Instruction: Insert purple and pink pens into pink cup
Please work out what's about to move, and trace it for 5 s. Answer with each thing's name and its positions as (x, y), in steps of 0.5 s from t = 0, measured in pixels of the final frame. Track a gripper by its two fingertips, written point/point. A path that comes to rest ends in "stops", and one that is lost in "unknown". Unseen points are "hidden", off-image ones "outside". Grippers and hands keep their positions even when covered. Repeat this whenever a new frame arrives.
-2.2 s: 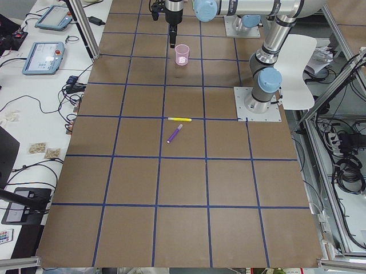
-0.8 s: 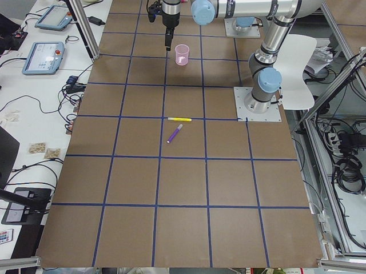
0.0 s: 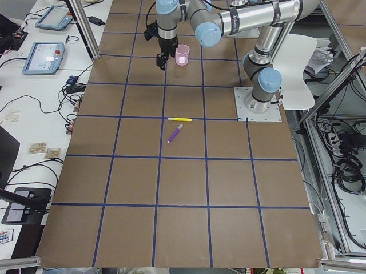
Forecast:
purple pen: (174, 133) (174, 133) (174, 133) (174, 133) (174, 133) (174, 133) (174, 133) (171, 133) (168, 129) (166, 122) (166, 109)
pink pen: hidden hidden (180, 2) (180, 2) (180, 2) (180, 2) (178, 2) (171, 1) (167, 5) (165, 12) (164, 16)
robot's left gripper: (163, 71)/(173, 59) (166, 93)/(180, 82) (159, 111)/(176, 109) (158, 128)/(175, 131) (160, 134)/(175, 138) (162, 135)/(177, 139) (161, 136)/(175, 140) (164, 138)/(170, 140) (166, 138)/(167, 138) (163, 134)/(165, 135) (163, 117)/(165, 117)
robot's right gripper: outside (173, 0)/outside (175, 2)/outside (176, 4)/outside (176, 5)/(174, 1) (175, 4)/(175, 3) outside outside (159, 5)/(158, 4) (158, 12)/(157, 10) (161, 18)/(160, 16)

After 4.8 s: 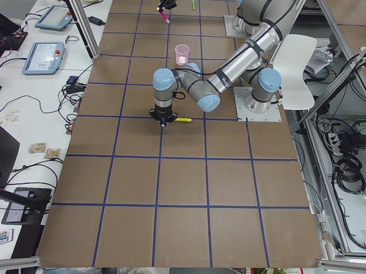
purple pen: (164, 118) (169, 96) (174, 74) (177, 63) (178, 61) (178, 61) (179, 60) (179, 59) (183, 51) (184, 50) (186, 49)
pink pen: (164, 16) hidden hidden hidden hidden hidden hidden hidden (182, 55) stops
robot's left gripper: (163, 125)/(164, 125) (166, 100)/(168, 100) (174, 78)/(176, 78) (176, 68)/(177, 68) (177, 67)/(179, 67) (178, 67)/(179, 67) (178, 67)/(180, 67) (180, 65)/(181, 65) (184, 58)/(185, 57) (187, 55)/(188, 54) (190, 53)/(191, 52)
robot's right gripper: (159, 12)/(158, 11) (166, 26)/(165, 25) (168, 32)/(167, 30) (169, 36)/(167, 34) (169, 40)/(168, 38) (171, 42)/(170, 41) (173, 43)/(170, 39) (168, 34)/(163, 28) (159, 23)/(155, 16) (159, 5)/outside outside

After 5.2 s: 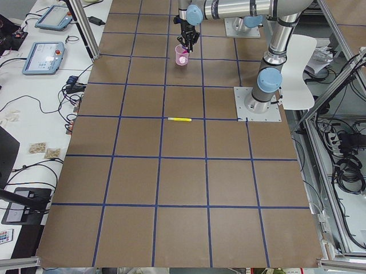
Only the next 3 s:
robot's left gripper: (189, 53)/(191, 53) (186, 52)/(187, 52) (186, 53)/(187, 53) (183, 53)/(190, 52) (175, 45)/(188, 43) (168, 38)/(180, 34) (171, 41)/(176, 31)

